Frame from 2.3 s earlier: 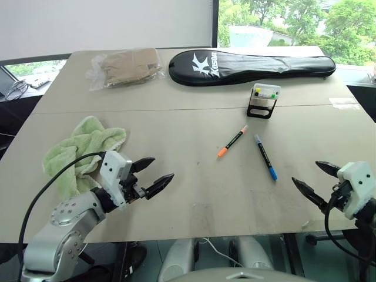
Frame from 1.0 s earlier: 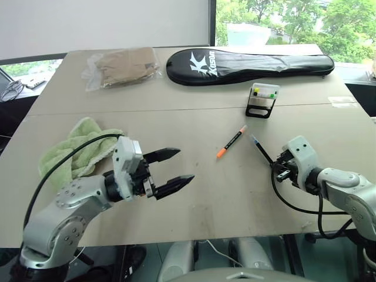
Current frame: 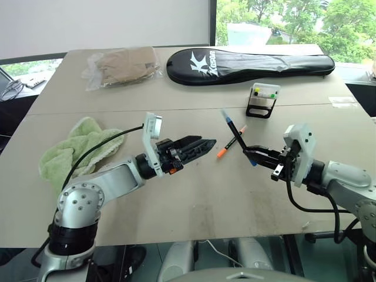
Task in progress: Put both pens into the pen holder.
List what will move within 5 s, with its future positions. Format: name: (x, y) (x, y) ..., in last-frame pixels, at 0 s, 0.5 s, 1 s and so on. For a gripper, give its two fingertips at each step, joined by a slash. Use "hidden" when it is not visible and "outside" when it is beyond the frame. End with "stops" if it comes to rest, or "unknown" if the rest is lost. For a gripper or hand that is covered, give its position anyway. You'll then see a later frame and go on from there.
blue and black pen: (239, 137) (241, 138) (241, 138) (240, 141) (238, 149) (232, 150) (230, 146) (228, 146) (228, 149) (229, 155) (231, 157)
left gripper: (202, 137)/(216, 140) (201, 132)/(215, 137) (201, 128)/(214, 131) (205, 124)/(214, 126) (207, 124)/(212, 125) (209, 126)/(216, 127) (209, 122)/(214, 123) (214, 119)/(217, 119) (219, 120)/(221, 120) (222, 125)/(225, 126) (225, 126)/(227, 127)
right gripper: (243, 152)/(246, 147) (246, 152)/(248, 148) (246, 151)/(249, 147) (246, 155)/(249, 150) (246, 162)/(248, 156) (241, 163)/(244, 158) (238, 160)/(241, 154) (236, 159)/(239, 154) (227, 159)/(234, 144) (221, 148)/(225, 140) (214, 149)/(222, 138)

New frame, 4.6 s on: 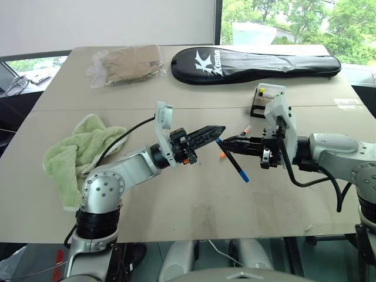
blue and black pen: (229, 156) (232, 157) (231, 159) (245, 123) (259, 87) (270, 58) (266, 57) (273, 59) (288, 107) (304, 113) (308, 115)
orange and black pen: (236, 142) (236, 142) (236, 142) (233, 141) (231, 141) (228, 140) (227, 140) (224, 140) (224, 140) (227, 140) (233, 141)
clear pen holder with black stand: (268, 101) (268, 101) (268, 101) (265, 100) (261, 99) (258, 98) (256, 97) (254, 96) (254, 96) (258, 97) (265, 98)
left gripper: (223, 126)/(226, 127) (226, 126)/(228, 127) (226, 122)/(230, 125) (217, 119)/(225, 127) (207, 115)/(221, 129) (200, 113)/(217, 131) (196, 118)/(213, 135) (189, 120)/(206, 137) (194, 122)/(211, 139) (190, 125)/(207, 140) (185, 125)/(204, 139)
right gripper: (220, 145)/(223, 140) (212, 150)/(222, 137) (212, 147)/(219, 140) (232, 109)/(240, 105) (252, 71)/(261, 69) (268, 40)/(277, 41) (264, 38)/(273, 40) (257, 38)/(287, 35) (260, 52)/(291, 46) (287, 94)/(313, 90) (302, 120)/(314, 119)

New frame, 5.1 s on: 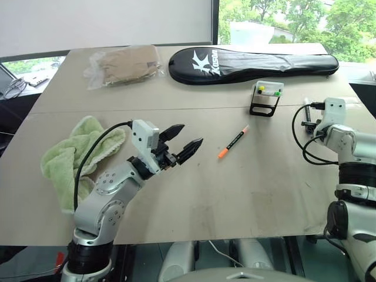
blue and black pen: (308, 116) (291, 111) (290, 108) (290, 105) (290, 101) (287, 96) (283, 95) (283, 96) (282, 96) (279, 94) (275, 91)
left gripper: (184, 125)/(203, 139) (200, 126)/(214, 149) (199, 132)/(214, 155) (197, 138)/(213, 160) (197, 143)/(213, 165) (195, 145)/(212, 165) (195, 144)/(212, 164) stops
right gripper: (305, 124)/(313, 124) (294, 126)/(297, 123) (294, 121)/(297, 117) (293, 115)/(296, 112) (293, 110)/(296, 105) (290, 102)/(293, 98) (296, 96)/(284, 84) (293, 100)/(291, 88) (282, 120)/(299, 107) (283, 116)/(301, 98) (279, 105)/(296, 86)

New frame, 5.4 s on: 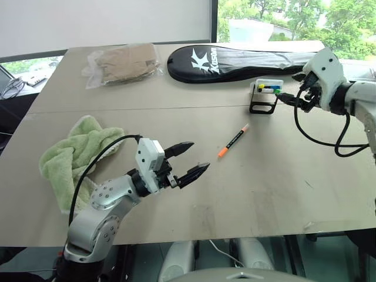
blue and black pen: (273, 88) (274, 89) (274, 89) (274, 90) (267, 89) (259, 88) (252, 90) (243, 92) stops
orange and black pen: (234, 140) (234, 141) (234, 141) (236, 145) (214, 136) (192, 127) (187, 126) (192, 123) (208, 91) (223, 60) (234, 55)
clear pen holder with black stand: (266, 96) (267, 97) (267, 97) (268, 98) (261, 96) (255, 95) (248, 97) (241, 98) stops
left gripper: (194, 143)/(210, 163) (203, 143)/(215, 158) (215, 144)/(221, 153) (226, 149)/(229, 152) (206, 144)/(208, 146) (185, 139)/(188, 141) (179, 138)/(182, 140) (183, 135)/(186, 138) (176, 129)/(185, 136) (169, 123)/(184, 134) (168, 121)/(186, 135)
right gripper: (276, 95)/(292, 76) (272, 112)/(290, 99) (270, 131)/(290, 120) (265, 147)/(286, 141) (254, 130)/(268, 125) (243, 113)/(251, 109) (239, 120)/(249, 114) (233, 124)/(246, 118) (230, 91)/(243, 85) (227, 58)/(240, 52) (227, 52)/(237, 46)

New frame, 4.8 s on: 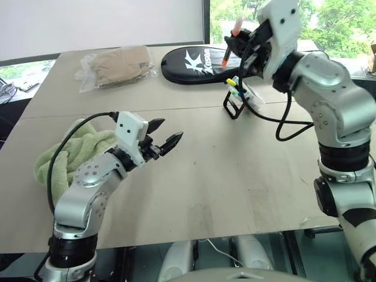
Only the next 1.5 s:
orange and black pen: (233, 41) (235, 73) (239, 87) (246, 95)
left gripper: (165, 119)/(183, 132) (173, 123)/(191, 138) (175, 125)/(192, 139) (164, 135)/(183, 145)
right gripper: (225, 38)/(238, 32) (228, 69)/(236, 64) (222, 86)/(235, 74) (219, 112)/(234, 88)

